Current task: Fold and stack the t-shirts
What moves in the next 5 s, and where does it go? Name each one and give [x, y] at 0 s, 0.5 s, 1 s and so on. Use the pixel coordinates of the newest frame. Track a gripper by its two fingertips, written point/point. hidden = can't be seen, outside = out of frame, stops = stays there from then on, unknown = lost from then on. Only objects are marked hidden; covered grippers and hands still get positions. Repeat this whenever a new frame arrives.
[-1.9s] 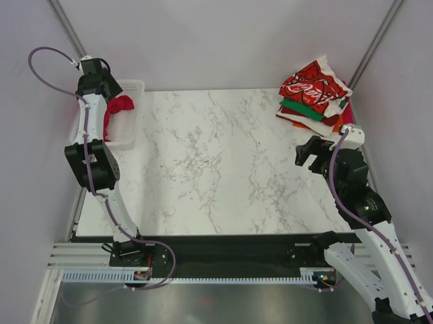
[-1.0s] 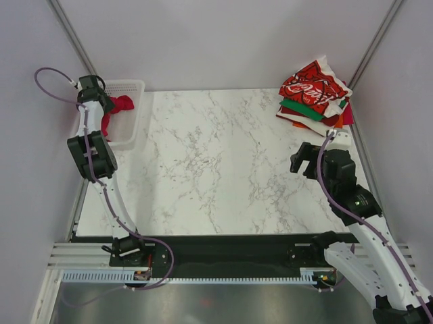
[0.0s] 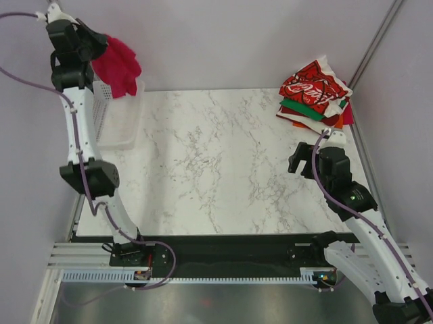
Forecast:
crimson t-shirt: [116, 66] [169, 93] [229, 189] [230, 191] [231, 191] [228, 190] [223, 189] [222, 189] [222, 189] [221, 182] [219, 141]
robot's left gripper: [104, 36]/[104, 36] [106, 111]/[126, 102] [151, 172]/[166, 161] [180, 177]/[194, 171] [187, 161]/[188, 161] [174, 144]/[174, 144] [151, 159]/[151, 159] [149, 165]/[149, 165] [150, 165]/[150, 165] [147, 165]/[147, 165] [119, 110]/[119, 110]
robot's right gripper: [290, 158]/[314, 162] [288, 159]/[312, 162] [279, 166]/[301, 170] [267, 177]/[287, 181] [266, 178]/[286, 180] [261, 175]/[281, 178] [239, 180]/[260, 177] [272, 168]/[291, 174] [274, 167]/[287, 173] [275, 169]/[275, 169] [310, 70]/[310, 70]

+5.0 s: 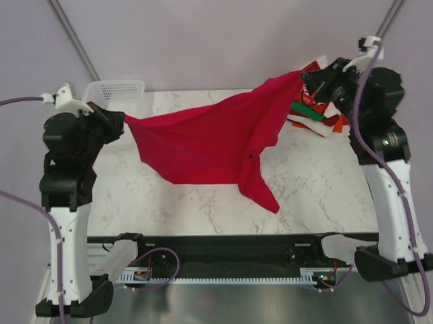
crimson t-shirt: [216, 138] [261, 184] [246, 185] [209, 144] [204, 129] [206, 133] [218, 145] [222, 148] stops
robot's left gripper: [123, 113]/[123, 113] [60, 147]/[60, 147] [113, 82]/[113, 82] [141, 123]/[161, 116] [150, 148]/[169, 141] [151, 150]/[170, 142] [152, 153]/[171, 145] [164, 175]/[181, 167] [156, 188]/[173, 179] [144, 183]/[162, 171] [139, 209]/[157, 196]
robot's right gripper: [304, 73]/[304, 73] outside [301, 9]/[301, 9] [255, 74]/[272, 73] [222, 108]/[238, 105] [235, 153]/[252, 155] [264, 178]/[285, 182] [251, 151]/[270, 152] [257, 141]/[277, 145] [257, 139]/[276, 144] [254, 151]/[272, 155]

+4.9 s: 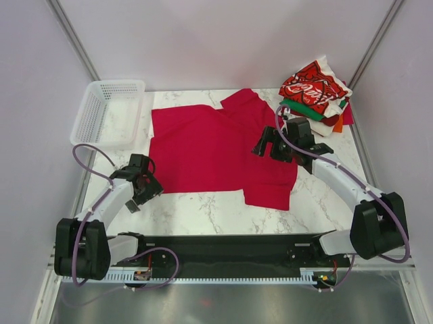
robot's left gripper: [140, 208]/[157, 195] [139, 212]/[156, 198] [135, 214]/[151, 200] [138, 182]/[152, 166] [163, 111]/[167, 107] [139, 186]/[152, 169] [139, 191]/[151, 176] [145, 190]/[149, 184] [147, 185]/[147, 185] stops
robot's right gripper: [253, 151]/[272, 155] [254, 154]/[273, 158] [254, 156]/[272, 159] [252, 158]/[270, 161] [251, 159]/[269, 161] [251, 160]/[269, 163] [251, 161]/[269, 164] [250, 162]/[268, 165] [271, 179]/[291, 186] [277, 201]/[292, 210] [283, 206]/[283, 206]

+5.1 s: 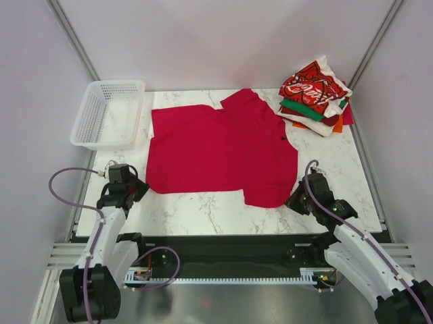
crimson t-shirt: [222, 150] [223, 154] [222, 158] [222, 159] [222, 159] [222, 160] [220, 161] [217, 157] [216, 153] stops
robot's left gripper: [148, 186]/[148, 186] [149, 187]/[149, 187] [147, 203]/[147, 203] [147, 204]/[147, 204] [147, 204]/[147, 204] [147, 204]/[147, 204] [152, 204]/[152, 204] [157, 191]/[157, 191] [148, 189]/[148, 189] [146, 191]/[146, 191] [143, 191]/[143, 191]
robot's right gripper: [284, 202]/[284, 202] [293, 206]/[293, 206] [279, 209]/[299, 217] [281, 202]/[300, 213] [290, 209]/[290, 209] [299, 200]/[299, 200] [290, 194]/[290, 194] [274, 146]/[274, 146] [268, 133]/[268, 133] [269, 124]/[269, 124] [268, 127]/[268, 127]

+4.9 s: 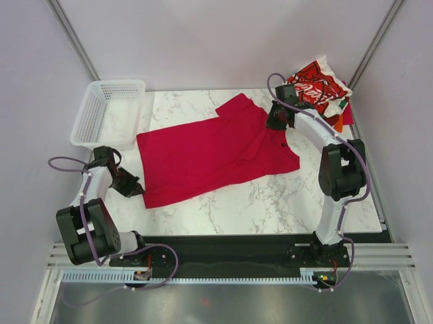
robot's left gripper: [143, 192]/[143, 192] [142, 186]/[142, 186] [142, 182]/[142, 182] [145, 178]/[145, 178] [137, 177]/[149, 167] [138, 172]/[152, 166] [149, 170]/[161, 162] [145, 134]/[152, 127] [149, 133]/[156, 126] [163, 170]/[172, 161] [157, 196]/[170, 183]
robot's right gripper: [268, 127]/[268, 127] [269, 128]/[269, 128] [280, 125]/[280, 125] [283, 127]/[283, 127] [274, 122]/[289, 128] [257, 138]/[271, 143] [247, 150]/[257, 155] [249, 148]/[249, 148] [231, 129]/[245, 132] [256, 146]/[275, 149] [288, 161]/[303, 169]

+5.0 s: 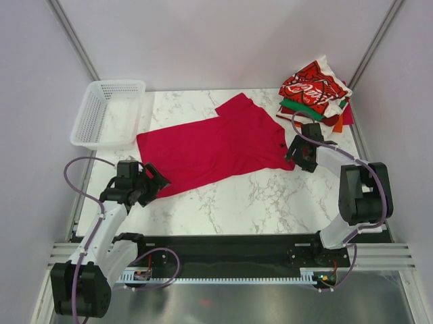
crimson t-shirt: [214, 148] [214, 148] [215, 149] [216, 152] [221, 156] [226, 161] [230, 164] stops
robot's left gripper: [156, 195]/[169, 182] [150, 201]/[163, 187] [156, 190]/[156, 190] [145, 194]/[145, 194] [149, 196]/[149, 196] [151, 198]/[163, 181] [143, 178]/[162, 168] [138, 178]/[156, 168] [137, 178]/[155, 168] [137, 178]/[155, 168] [144, 163]/[159, 154]
robot's right gripper: [288, 160]/[303, 168] [290, 159]/[290, 159] [290, 159]/[290, 159] [300, 161]/[300, 161] [313, 175]/[313, 175] [307, 174]/[324, 189] [267, 95]/[286, 102] [250, 108]/[266, 111] [249, 110]/[261, 112] [253, 111]/[253, 111] [267, 112]/[267, 112]

